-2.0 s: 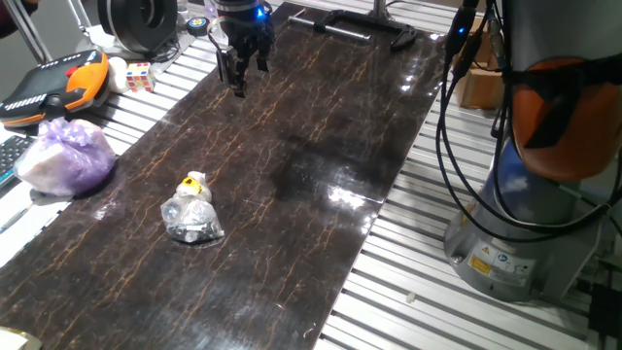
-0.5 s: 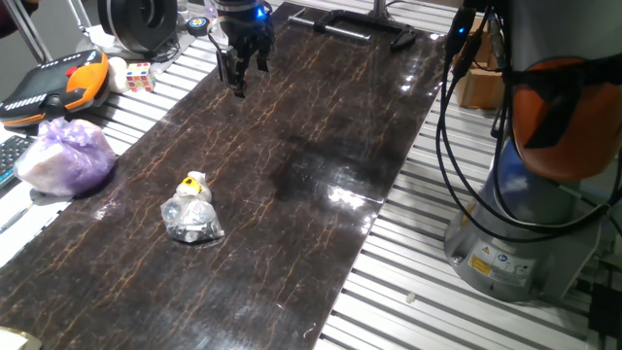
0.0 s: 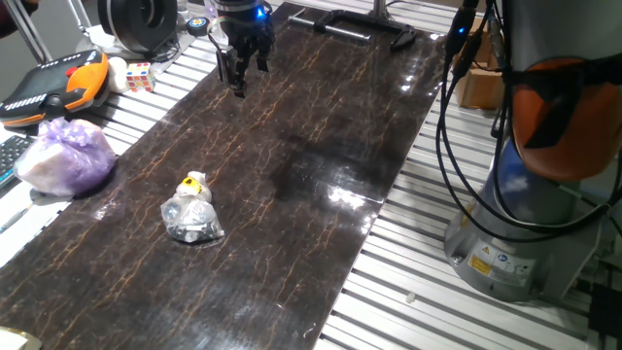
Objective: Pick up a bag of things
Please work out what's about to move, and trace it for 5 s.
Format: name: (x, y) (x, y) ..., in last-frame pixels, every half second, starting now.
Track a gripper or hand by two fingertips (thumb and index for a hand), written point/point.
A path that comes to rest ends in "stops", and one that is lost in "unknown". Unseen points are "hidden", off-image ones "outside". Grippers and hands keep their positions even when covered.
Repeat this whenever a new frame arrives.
human hand: outside outside outside outside outside (42, 3)/(48, 1) (43, 4)/(50, 2) (43, 7)/(49, 5) (43, 12)/(50, 10) (44, 15)/(51, 14) outside
gripper: (241, 96)/(264, 72) (241, 96)/(264, 72) (242, 96)/(263, 75) (250, 93)/(257, 85) (248, 95)/(248, 95) (235, 112)/(235, 112) (230, 122)/(230, 122) (223, 128)/(223, 128) (219, 137)/(219, 137) (218, 146)/(218, 146) (218, 146)/(218, 146)

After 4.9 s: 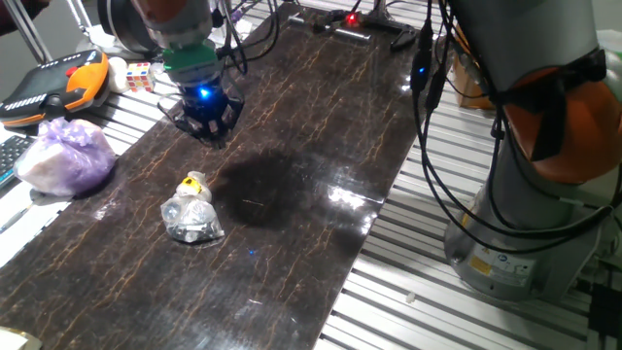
clear plastic bag with yellow tape: (191, 211) (191, 211) (191, 211) (191, 211) (191, 211) (191, 211) (191, 212) (191, 212) (193, 211) (195, 204) (201, 188)
gripper: (218, 146)/(218, 146) (211, 150)/(215, 150) (193, 158)/(218, 154) (174, 164)/(217, 159) (169, 175)/(212, 173) (169, 182)/(211, 181) (170, 190)/(211, 190) (172, 190)/(213, 192) (185, 190)/(209, 190) (189, 184)/(206, 184) (192, 170)/(209, 168)

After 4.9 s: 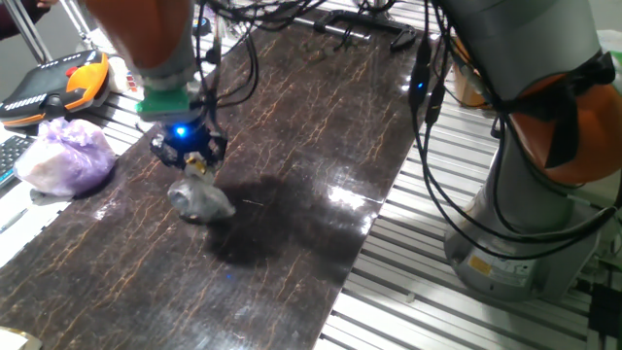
clear plastic bag with yellow tape: (199, 193) (209, 171) (215, 157) (220, 153) (221, 152) (220, 151) (217, 151) (219, 135) (219, 117) (219, 109) (219, 107)
gripper: (191, 172)/(208, 171) (197, 156)/(214, 153) (202, 143)/(219, 139) (206, 139)/(223, 134) (208, 137)/(225, 133) (210, 135)/(227, 133) (209, 134)/(227, 134) (212, 118)/(229, 119) (214, 99)/(231, 101) (214, 89)/(230, 90) (214, 88)/(230, 89)

